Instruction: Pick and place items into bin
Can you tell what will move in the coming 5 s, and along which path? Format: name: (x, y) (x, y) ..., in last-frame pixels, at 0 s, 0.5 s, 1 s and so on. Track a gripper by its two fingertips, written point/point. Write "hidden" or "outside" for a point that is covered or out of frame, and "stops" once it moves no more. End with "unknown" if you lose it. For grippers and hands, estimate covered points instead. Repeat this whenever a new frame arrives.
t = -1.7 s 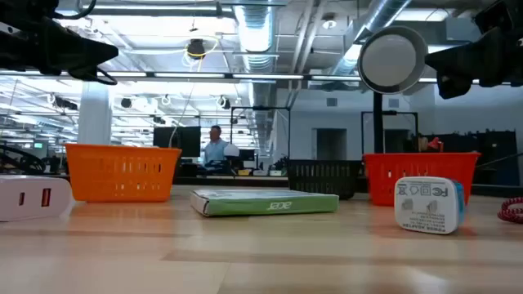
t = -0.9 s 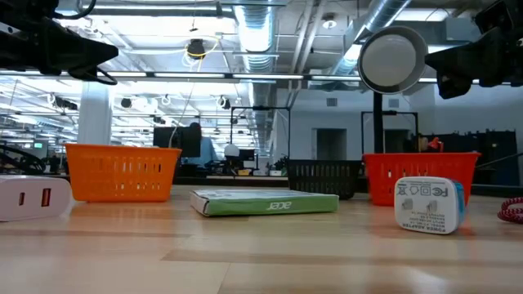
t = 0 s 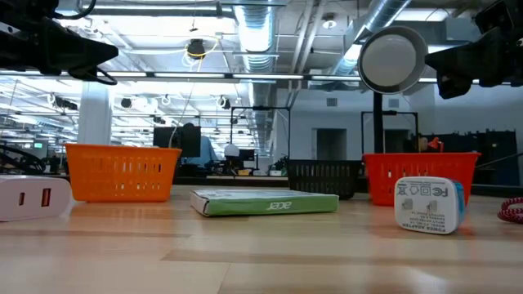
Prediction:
robot's left gripper: (115, 50)/(115, 50) (115, 50)/(115, 50) (116, 42)/(116, 42) outside (99, 1)/outside outside outside outside outside (62, 51)/(59, 49) (144, 104)/(150, 103)
robot's right gripper: (426, 60)/(426, 60) (426, 60)/(426, 60) (426, 60)/(426, 60) (426, 60)/(426, 60) (426, 60)/(426, 60) (425, 59)/(425, 59) (426, 39)/(426, 39) (426, 42)/(425, 42) (426, 42)/(426, 42) (426, 54)/(425, 54) (426, 54)/(425, 54)

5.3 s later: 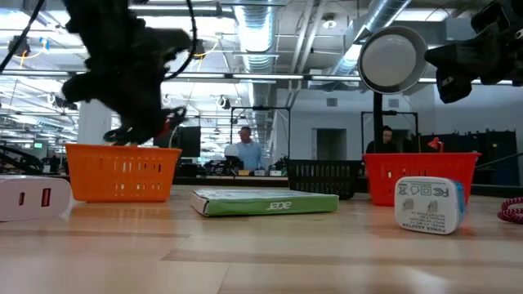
coiled black cable: (147, 125) (124, 180) (122, 185) stops
red braided cable: (515, 211) (515, 211) (515, 211) (515, 211) (515, 211) (515, 211) (515, 211) (512, 183) (441, 63) (242, 25) (143, 89)
robot's left gripper: (150, 136)/(158, 133) (135, 155)/(149, 152) (161, 114)/(174, 109) (175, 77)/(181, 73) (162, 76)/(166, 79) (167, 68)/(172, 72) (169, 67)/(175, 72) (161, 62)/(165, 69) (144, 29)/(150, 34) (135, 19)/(142, 22) (133, 26)/(139, 29)
robot's right gripper: (426, 56)/(425, 56) (423, 60)/(423, 60) (415, 57)/(415, 57) (422, 10)/(417, 17) outside/(426, 6) outside outside outside (456, 28)/(455, 31) (224, 28)/(224, 30) (136, 77)/(137, 80)

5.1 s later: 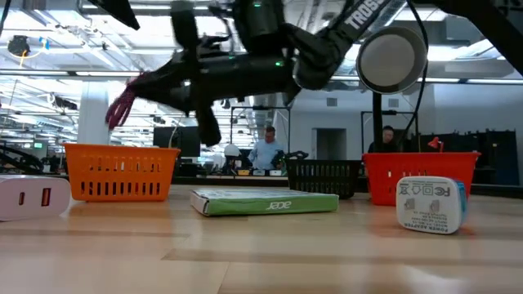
red braided cable: (123, 102) (137, 117) (145, 141) (141, 173) stops
robot's left gripper: (132, 29)/(138, 33) (128, 39)/(134, 44) (128, 39)/(134, 43) (128, 39)/(134, 43) (121, 50)/(126, 52) (122, 33)/(104, 15) (107, 41)/(82, 15) (110, 80)/(78, 63) (75, 156)/outside (63, 175)/outside (55, 194)/outside
robot's right gripper: (127, 89)/(128, 92) (136, 111)/(139, 115) (139, 121)/(146, 128) (130, 108)/(144, 123) outside outside outside/(274, 8) (271, 22)/(272, 32) stops

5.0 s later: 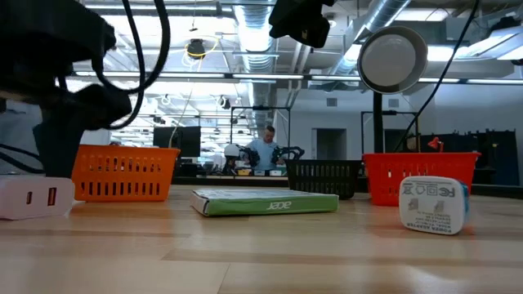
white USB charger: (34, 197) (32, 198) (164, 108) (288, 77) (309, 127) hidden hidden hidden hidden hidden hidden
black basket: (324, 179) (324, 179) (324, 179) (324, 179) (324, 179) (324, 179) (309, 173) (315, 179) stops
robot's left gripper: (55, 194)/outside (48, 213)/outside (156, 117)/(117, 116) (292, 79)/(292, 80) (317, 126)/(318, 130) (319, 164)/(318, 171) (317, 175)/(314, 184) (298, 99)/(295, 103) (244, 12)/(243, 7) (208, 21)/(202, 13) (165, 23)/(157, 13)
robot's right gripper: (271, 24)/(271, 35) (271, 24)/(271, 34) (306, 6)/(305, 17) outside outside outside outside outside (396, 7)/(391, 19) (463, 6)/(447, 15) (500, 102)/(482, 105)

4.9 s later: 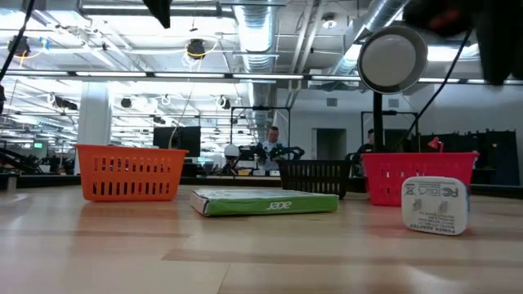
robot's left gripper: (168, 29)/(160, 19) (163, 11)/outside (167, 12)/(158, 3) (178, 7)/outside stops
robot's right gripper: (510, 85)/(489, 88) (436, 40)/(423, 50) (407, 68)/(395, 77) (472, 117)/(451, 122) (453, 112)/(433, 117) (420, 118)/(406, 122) (427, 115)/(412, 120) (444, 104)/(407, 119) (480, 105)/(408, 126) (473, 154)/(413, 155) (459, 194)/(389, 183)

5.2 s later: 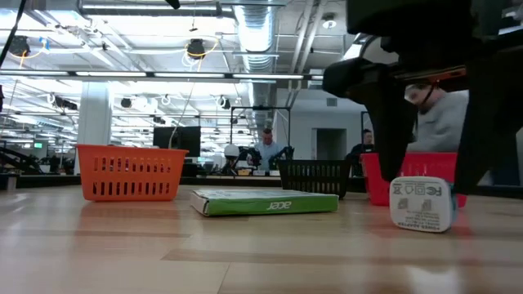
blue and white power adapter: (424, 204) (428, 204) (437, 204) (414, 193) (368, 184) (346, 196) (346, 196) (346, 196) (347, 196) (342, 195) (336, 194)
green Acer box: (264, 203) (264, 203) (264, 203) (264, 203) (262, 203) (260, 203) (260, 203) (260, 203) (258, 202) (254, 202) (251, 202)
robot's right gripper: (456, 192)/(389, 181) (465, 196)/(394, 187) (465, 226)/(397, 213) (437, 221)/(397, 213) (360, 164)/(340, 156) (349, 149)/(336, 146) (362, 147)/(333, 145) (365, 175)/(336, 170) (365, 199)/(336, 191) (361, 206)/(337, 199) (345, 195)/(331, 192)

